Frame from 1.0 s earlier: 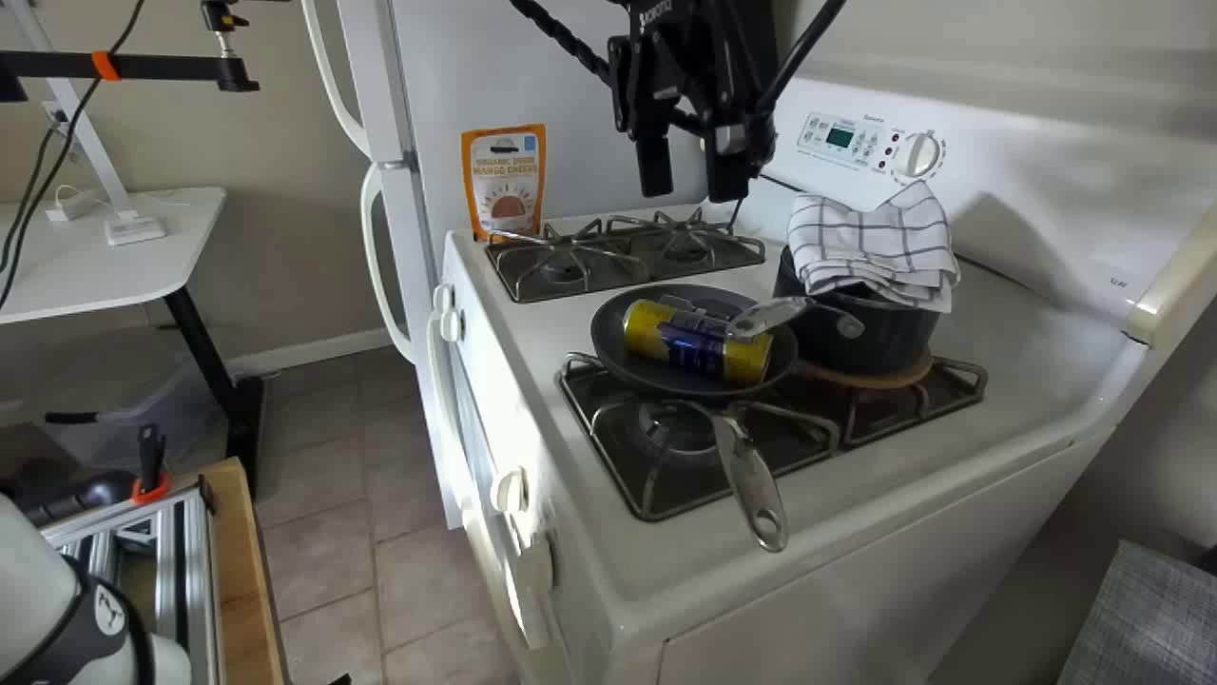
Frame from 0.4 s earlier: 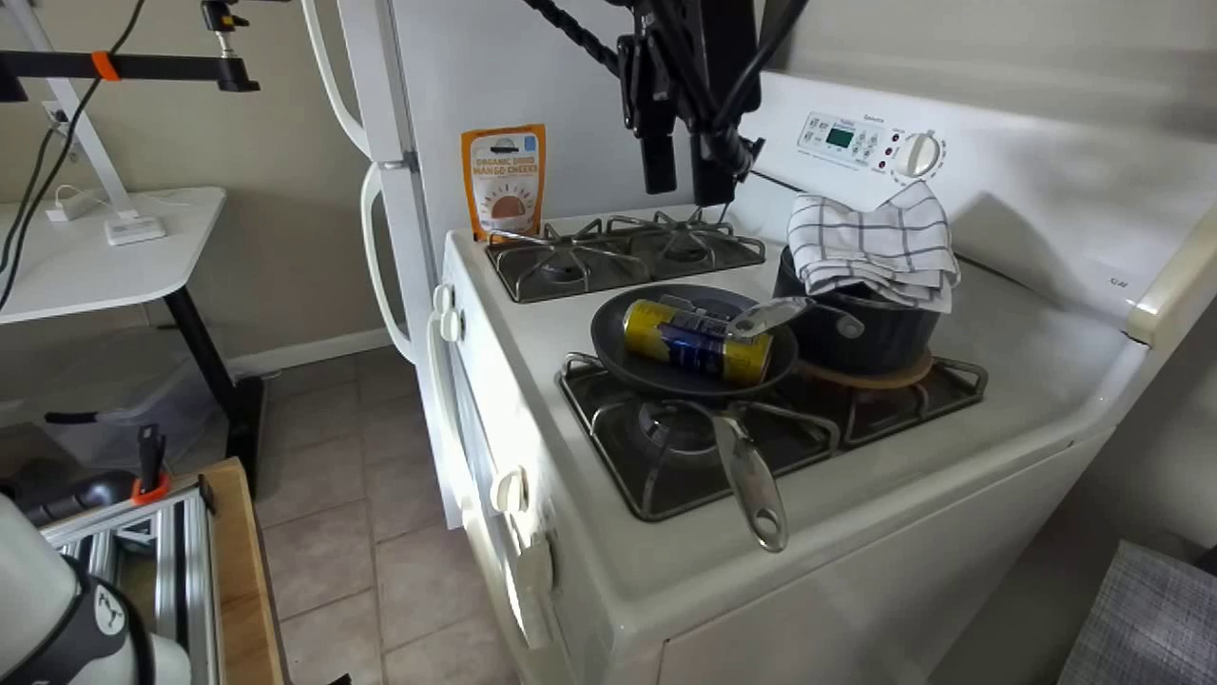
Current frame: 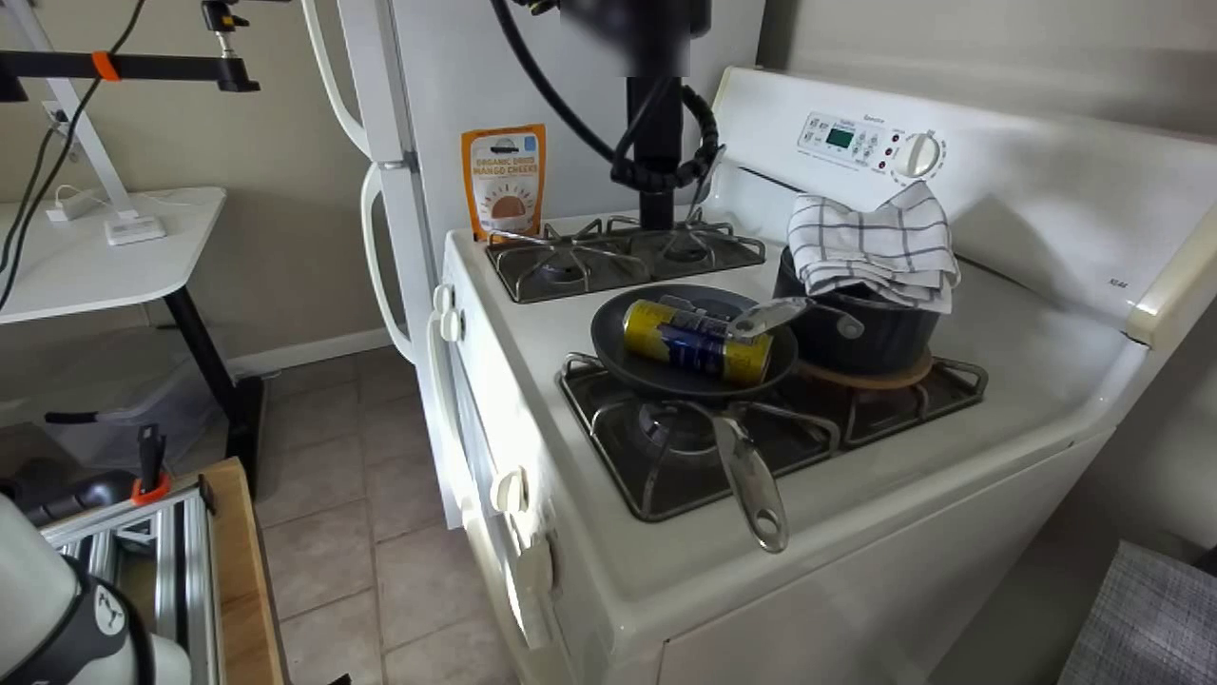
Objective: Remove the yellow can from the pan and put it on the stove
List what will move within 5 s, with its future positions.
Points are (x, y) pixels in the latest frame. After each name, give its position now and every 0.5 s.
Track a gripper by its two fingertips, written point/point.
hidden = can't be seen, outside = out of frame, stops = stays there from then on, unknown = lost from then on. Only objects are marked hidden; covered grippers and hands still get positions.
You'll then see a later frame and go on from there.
yellow and blue can: (696, 341) (696, 341) (696, 341) (696, 341) (696, 341) (696, 342) (695, 345) (692, 339) (692, 293) (695, 252) (698, 211)
gripper: (657, 230)/(653, 205) (630, 260)/(646, 229) (683, 301)/(699, 261) (692, 335)/(708, 292) (685, 359)/(703, 319) (685, 373)/(703, 330) (684, 380)/(696, 351) (683, 371)/(694, 342) (690, 312)/(690, 284) (700, 239)/(685, 214) (703, 243)/(687, 218)

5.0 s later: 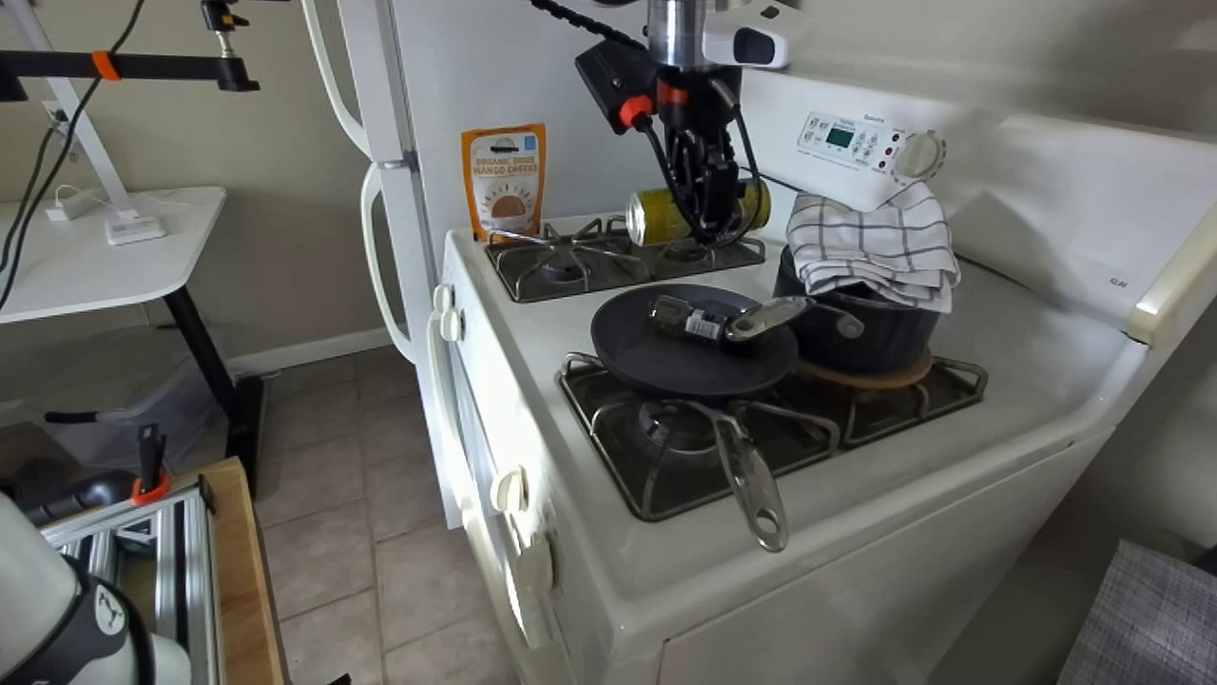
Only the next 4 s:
yellow and blue can: (698, 211) (678, 176) (667, 160) (662, 173) (645, 177) (636, 179) (627, 185) (620, 196) (622, 202)
gripper: (703, 243)/(687, 218) (695, 192)/(670, 175) (682, 178)/(656, 164) (676, 192)/(652, 176) (655, 192)/(635, 175) (647, 193)/(628, 175) (634, 202)/(621, 182) (622, 215)/(612, 195) (627, 220)/(615, 199)

